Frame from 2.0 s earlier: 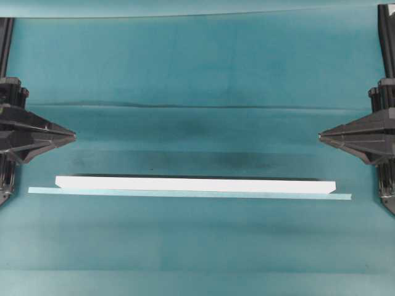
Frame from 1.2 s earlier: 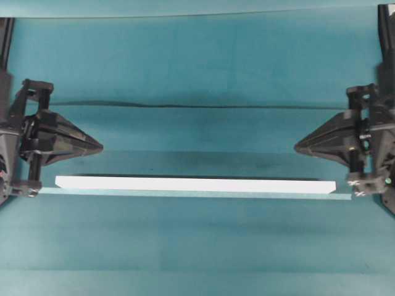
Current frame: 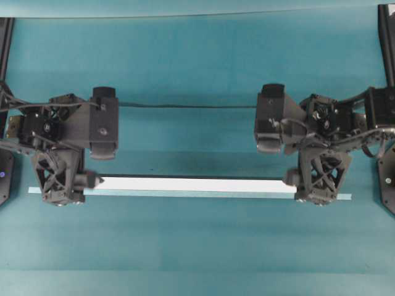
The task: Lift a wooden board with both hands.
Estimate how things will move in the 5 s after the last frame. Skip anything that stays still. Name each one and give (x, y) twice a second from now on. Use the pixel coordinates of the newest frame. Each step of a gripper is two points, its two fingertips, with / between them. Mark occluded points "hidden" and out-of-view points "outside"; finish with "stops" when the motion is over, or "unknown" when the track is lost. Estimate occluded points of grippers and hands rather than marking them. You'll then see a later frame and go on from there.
long white wooden board: (196, 185) (196, 185) (196, 185) (196, 185) (196, 185) (196, 185) (196, 185) (196, 185) (196, 182) (199, 174) (202, 163)
left gripper: (99, 154)/(99, 180) (102, 154)/(102, 193) (107, 162)/(107, 198) (108, 164)/(108, 199) (108, 167)/(108, 200) (109, 172)/(109, 196) (109, 176)/(109, 191) (108, 177)/(108, 190) (106, 175)/(106, 188) (102, 167)/(102, 181) (99, 154)/(99, 171)
right gripper: (292, 155)/(291, 179) (286, 155)/(285, 191) (275, 162)/(274, 197) (274, 165)/(273, 200) (273, 168)/(272, 202) (272, 174)/(272, 198) (272, 178)/(272, 193) (272, 179)/(272, 192) (274, 177)/(273, 190) (280, 167)/(280, 182) (286, 155)/(286, 173)

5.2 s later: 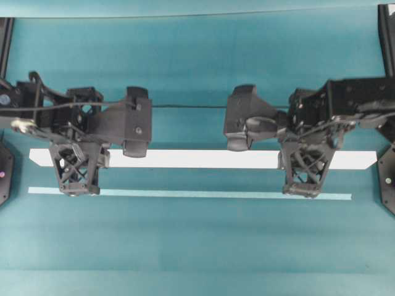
long white wooden board: (203, 158) (203, 148) (203, 139) (202, 130) (202, 125) (202, 136) (203, 149) (202, 161) (199, 170) (197, 177) (195, 181)
left gripper: (98, 149)/(98, 166) (89, 137)/(89, 157) (82, 127)/(82, 149) (75, 118)/(75, 141) (73, 112)/(73, 136) (86, 124)/(86, 147) (99, 140)/(99, 160) (110, 153)/(110, 170) (115, 162)/(115, 177) (117, 168)/(117, 182) (117, 172)/(117, 185)
right gripper: (289, 150)/(288, 169) (296, 139)/(296, 160) (303, 129)/(303, 151) (310, 119)/(310, 143) (314, 113)/(314, 138) (308, 126)/(307, 149) (296, 140)/(296, 159) (284, 152)/(283, 169) (275, 163)/(275, 178) (271, 171)/(270, 185) (267, 176)/(266, 189)

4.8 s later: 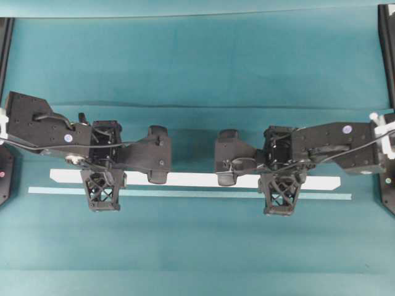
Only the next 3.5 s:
long white wooden board: (195, 179) (194, 182) (195, 184) (195, 184) (195, 184) (196, 184) (205, 184) (206, 184)
left gripper: (117, 171)/(117, 184) (117, 173)/(117, 186) (118, 178)/(118, 191) (118, 178)/(118, 191) (117, 178)/(117, 191) (117, 178)/(117, 191) (120, 173)/(119, 195) (116, 168)/(114, 202)
right gripper: (268, 175)/(267, 188) (266, 178)/(265, 191) (266, 178)/(266, 190) (266, 178)/(266, 190) (266, 178)/(266, 191) (266, 179)/(266, 191) (265, 174)/(265, 196) (264, 168)/(262, 202)

